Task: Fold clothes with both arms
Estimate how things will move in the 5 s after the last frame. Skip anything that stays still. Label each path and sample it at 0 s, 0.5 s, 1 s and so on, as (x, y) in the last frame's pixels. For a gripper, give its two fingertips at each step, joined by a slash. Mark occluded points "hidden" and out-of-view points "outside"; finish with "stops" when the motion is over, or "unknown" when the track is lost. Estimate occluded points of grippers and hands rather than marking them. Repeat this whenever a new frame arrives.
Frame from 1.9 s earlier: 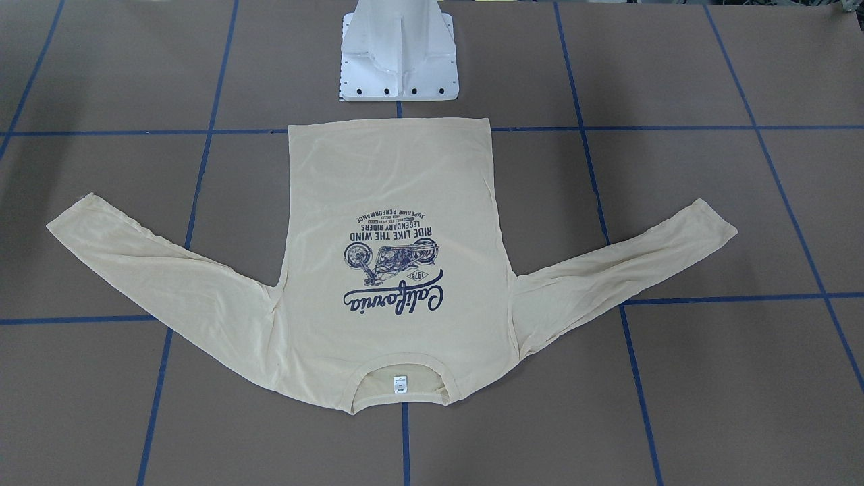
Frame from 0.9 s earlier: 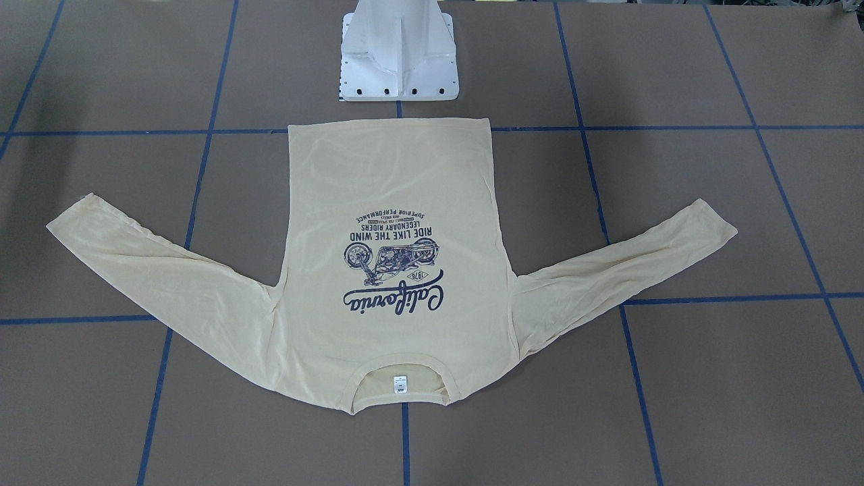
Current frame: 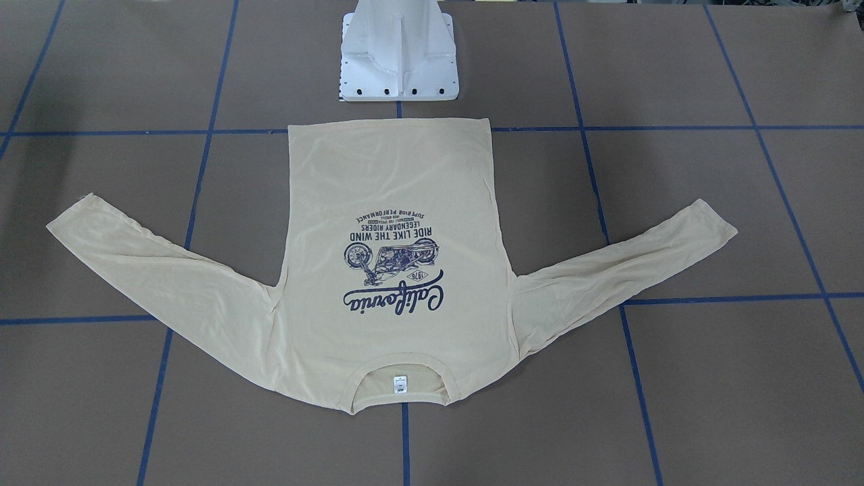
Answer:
cream long-sleeve printed shirt: (387, 271) (387, 271) (387, 271) (387, 271) (387, 271) (387, 271) (387, 271) (387, 271) (397, 271) (411, 270) (419, 270)
robot's right gripper: outside outside (54, 200)/(3, 205) (72, 214)/(29, 217) (64, 221)/(28, 224) (70, 228)/(39, 231) (64, 232)/(50, 234) (68, 229)/(67, 229) (112, 234)/(110, 234) (253, 253)/(252, 253) (401, 252)/(400, 252)

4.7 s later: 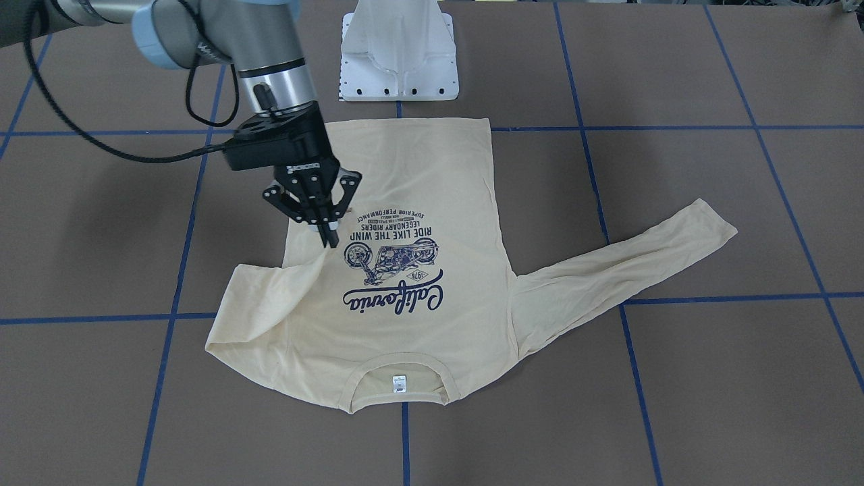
robot's left gripper: outside outside outside outside outside outside/(821, 165) (794, 198)/(741, 182) (755, 207)/(707, 192) (735, 209)/(693, 196) (728, 210)/(693, 199) (721, 209)/(689, 199)
robot's right gripper: (331, 248)/(329, 248) (457, 262)/(455, 262) (540, 263)/(519, 262) (571, 251)/(511, 246) (472, 272)/(411, 267) (273, 250)/(208, 257) (108, 209)/(43, 222) (53, 191)/outside stops

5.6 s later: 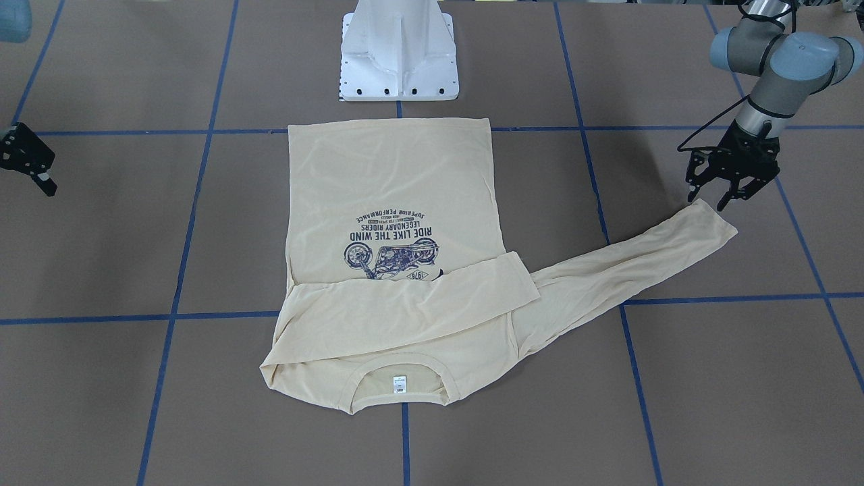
cream long-sleeve printed shirt: (427, 269) (427, 269) (427, 269) (427, 269) (427, 269) (419, 269) (410, 270) (403, 270) (398, 269) stops
robot's left gripper: (717, 210)/(690, 201) (716, 210)/(690, 202) (710, 209)/(691, 203) (703, 208)/(697, 206) (693, 202)/(693, 202) (658, 212)/(657, 211) (563, 204)/(562, 204) (424, 227)/(423, 227) (301, 262)/(299, 262) (304, 253)/(253, 251) (414, 229)/(361, 217)
robot's right gripper: (52, 194)/outside (52, 193)/outside (51, 192)/outside (51, 192)/outside (52, 192)/outside (53, 193)/outside (54, 193)/outside (54, 193)/outside (54, 193)/outside (58, 195)/outside (111, 187)/(53, 198)

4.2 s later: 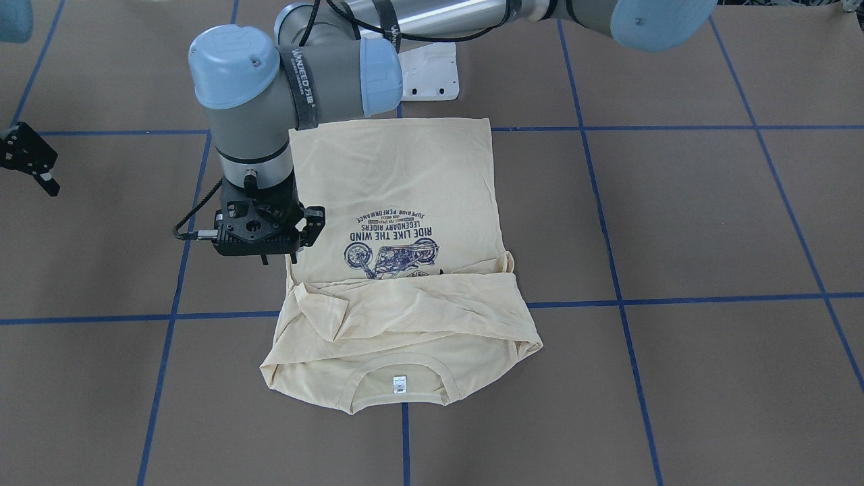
robot's left gripper: (293, 259)/(272, 260) (335, 250)/(277, 243) (466, 207)/(414, 194) (540, 161)/(494, 146) (524, 137)/(486, 129) (505, 127)/(482, 123) (496, 125)/(476, 122) (489, 126)/(479, 124) (484, 124)/(483, 124) (481, 123)/(481, 123) (477, 118)/(477, 118)
robot's right gripper: (55, 193)/outside (66, 197)/(3, 209) (157, 175)/(102, 184) (256, 126)/(206, 128) (287, 106)/(241, 107) (289, 106)/(242, 107) (289, 106)/(242, 107) (289, 106)/(242, 107) (289, 113)/(243, 112) (301, 121)/(260, 118) (307, 127)/(284, 125)

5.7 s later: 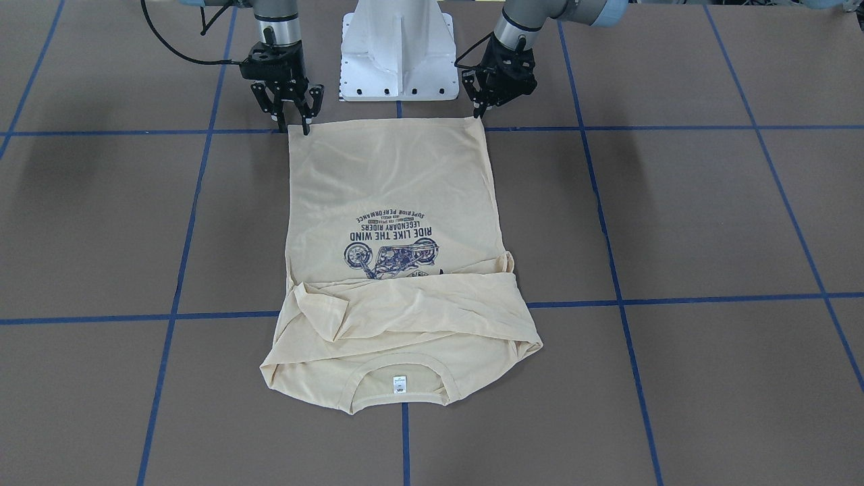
cream long-sleeve printed shirt: (396, 269) (396, 269) (396, 269) (396, 269) (396, 253) (396, 189) (397, 153) (400, 180) (404, 208) (405, 219) (405, 219)
robot's left gripper: (477, 117)/(477, 117) (477, 117)/(477, 117) (476, 117)/(476, 117) (476, 116)/(475, 116) (474, 89)/(474, 88) outside (490, 15)/(489, 15) (492, 119)/(491, 119) (518, 159)/(517, 159) (513, 227)/(512, 227) (519, 242)/(505, 240)
robot's right gripper: (306, 135)/(284, 133) (305, 134)/(284, 132) (303, 134)/(286, 132) (300, 134)/(294, 133) (293, 105)/(293, 105) (277, 8)/(276, 8) (284, 30)/(283, 30) (306, 136)/(305, 136) (284, 189)/(282, 189) (293, 258)/(292, 258) (304, 269)/(278, 267)

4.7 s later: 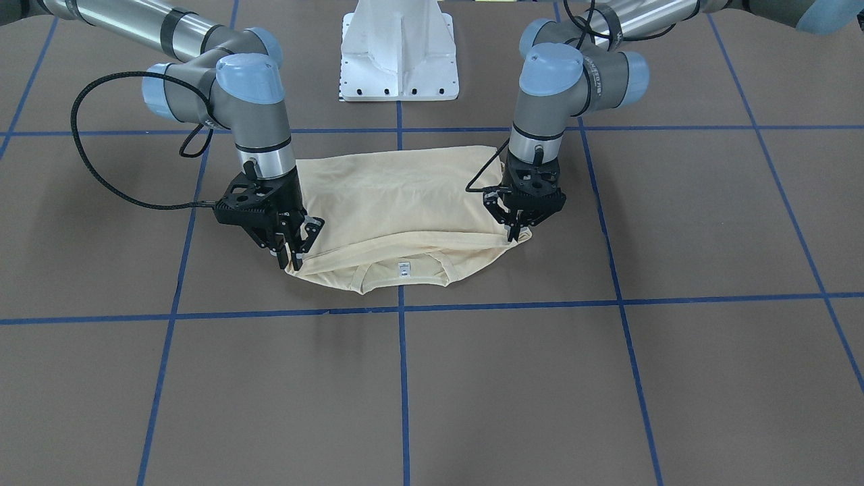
cream long-sleeve printed shirt: (405, 219) (405, 219) (405, 219) (405, 219) (405, 219) (405, 219) (407, 220) (447, 256) (485, 291) (508, 315) (508, 315)
robot's left gripper: (513, 240)/(512, 240) (530, 234)/(492, 229) (534, 197)/(489, 190) (505, 166)/(467, 159) (500, 165)/(473, 160) (493, 161)/(480, 159) (492, 164)/(491, 164) (546, 232)/(545, 232) (584, 371)/(583, 371) (612, 403)/(584, 396) (647, 374)/(590, 354)
robot's right gripper: (294, 268)/(289, 268) (307, 265)/(264, 262) (284, 247)/(232, 248) (279, 245)/(228, 247) (280, 245)/(228, 247) (280, 245)/(229, 247) (281, 246)/(229, 247) (282, 246)/(231, 247) (284, 245)/(233, 246) (306, 244)/(255, 245) (392, 255)/(344, 249)

